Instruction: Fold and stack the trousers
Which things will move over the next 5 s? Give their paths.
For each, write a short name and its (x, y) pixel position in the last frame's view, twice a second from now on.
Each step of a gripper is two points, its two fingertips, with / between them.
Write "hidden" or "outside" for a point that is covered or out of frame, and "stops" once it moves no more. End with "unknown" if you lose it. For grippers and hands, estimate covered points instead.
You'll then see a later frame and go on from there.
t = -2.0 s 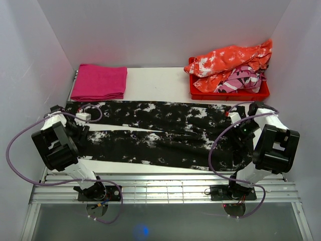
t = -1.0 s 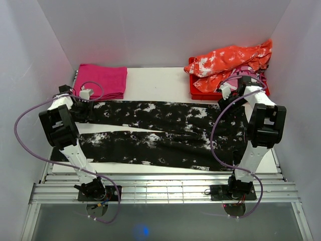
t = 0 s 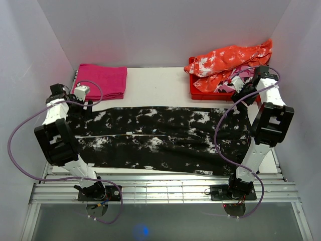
black and white tie-dye trousers: (160, 140) (160, 140) (160, 140) (161, 140) (162, 137) (163, 138) (165, 148) (168, 136) (169, 128) (170, 133) (171, 134)
robot's left gripper: (80, 113)/(92, 117) (71, 98)/(84, 103) (76, 105)/(83, 112) (73, 111)/(78, 117) (76, 115)/(76, 115) (66, 110)/(66, 110) (68, 150)/(68, 150) (75, 129)/(75, 129) (66, 94)/(66, 94) (68, 133)/(68, 133) (70, 136)/(70, 137)
robot's right gripper: (238, 110)/(244, 102) (237, 115)/(241, 109) (239, 115)/(239, 115) (240, 114)/(240, 113) (241, 108)/(241, 108) (250, 108)/(250, 107) (252, 153)/(252, 153) (252, 134)/(252, 134) (254, 101)/(255, 101) (251, 143)/(251, 143) (251, 140)/(251, 140)

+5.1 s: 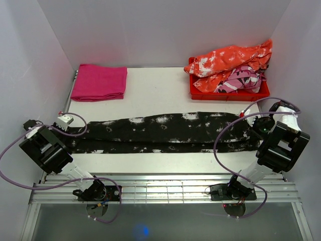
robot's left gripper: (68, 136)/(71, 137) (52, 125)/(61, 130) (62, 139)/(71, 143) (67, 135)/(67, 135) (58, 115)/(58, 115) (70, 150)/(70, 150) (66, 140)/(66, 140) (71, 143)/(76, 150) (71, 132)/(76, 134) (69, 134)/(74, 136) (70, 137)/(75, 139)
robot's right gripper: (251, 139)/(251, 139) (253, 140)/(253, 140) (254, 142)/(254, 141) (255, 140)/(255, 140) (257, 138)/(257, 138) (259, 145)/(259, 145) (258, 145)/(259, 145) (257, 133)/(262, 120) (233, 137)/(235, 133) (234, 146)/(236, 143) (235, 146)/(236, 144)

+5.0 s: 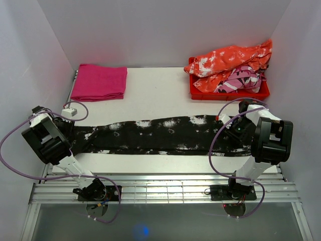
robot's left gripper: (70, 137)/(75, 139) (71, 138)/(75, 139) (70, 138)/(77, 140) (68, 136)/(76, 139) (73, 140)/(75, 141) (69, 132)/(69, 132) (73, 131)/(74, 132) (74, 125)/(86, 129) (81, 146)/(89, 139) (84, 146)/(92, 138) (80, 137)/(89, 130)
robot's right gripper: (235, 146)/(236, 144) (235, 146)/(236, 144) (235, 146)/(237, 144) (235, 146)/(237, 144) (236, 145)/(237, 144) (238, 145)/(238, 144) (239, 145)/(240, 144) (227, 131)/(228, 127) (181, 146)/(181, 143) (175, 145)/(175, 144) (170, 140)/(171, 137)

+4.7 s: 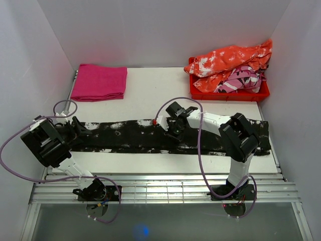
robot's left gripper: (83, 141)/(91, 133) (79, 138)/(88, 129) (73, 149)/(80, 137) (76, 149)/(83, 137) (78, 147)/(83, 134) (79, 147)/(83, 134) (78, 148)/(81, 134) (78, 148)/(80, 134) (77, 149)/(79, 135) (62, 140)/(70, 130) (82, 134)/(89, 130)
robot's right gripper: (174, 143)/(175, 141) (166, 139)/(167, 136) (160, 146)/(161, 142) (152, 145)/(152, 142) (143, 146)/(144, 143) (142, 148)/(142, 146) (143, 147)/(143, 147) (143, 144)/(143, 144) (145, 145)/(145, 145) (145, 152)/(146, 143) (177, 140)/(179, 134)

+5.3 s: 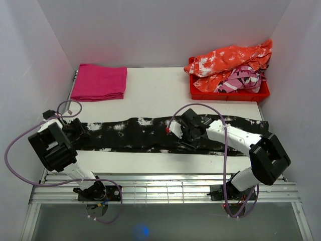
robot's left gripper: (85, 141)/(91, 136) (85, 141)/(91, 135) (84, 141)/(90, 135) (83, 142)/(89, 135) (77, 142)/(83, 135) (85, 113)/(98, 112) (116, 130)/(127, 132) (114, 133)/(125, 134) stops
robot's right gripper: (188, 149)/(190, 143) (193, 149)/(194, 145) (195, 144)/(195, 144) (199, 156)/(199, 156) (194, 150)/(194, 150) (183, 143)/(186, 133) (215, 152)/(217, 145) (218, 149)/(219, 146) (219, 144)/(219, 144) (220, 145)/(220, 145) (222, 144)/(222, 144)

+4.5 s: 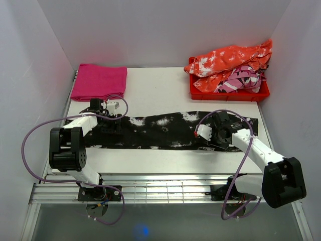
robot's left gripper: (113, 133)/(123, 134) (113, 133)/(122, 134) (113, 133)/(122, 134) (97, 118)/(111, 119) (83, 136)/(93, 131) (70, 142)/(80, 137) (65, 146)/(73, 141) (75, 130)/(84, 130) (90, 139)/(95, 138) (84, 133)/(91, 133) (107, 109)/(114, 113)
robot's right gripper: (220, 144)/(220, 144) (222, 144)/(222, 144) (222, 154)/(222, 154) (219, 138)/(227, 126) (226, 145)/(237, 140) (234, 141)/(246, 137) (236, 137)/(249, 132) (252, 117)/(266, 114) (249, 116)/(260, 113) (210, 111)/(217, 103) (193, 115)/(196, 110)

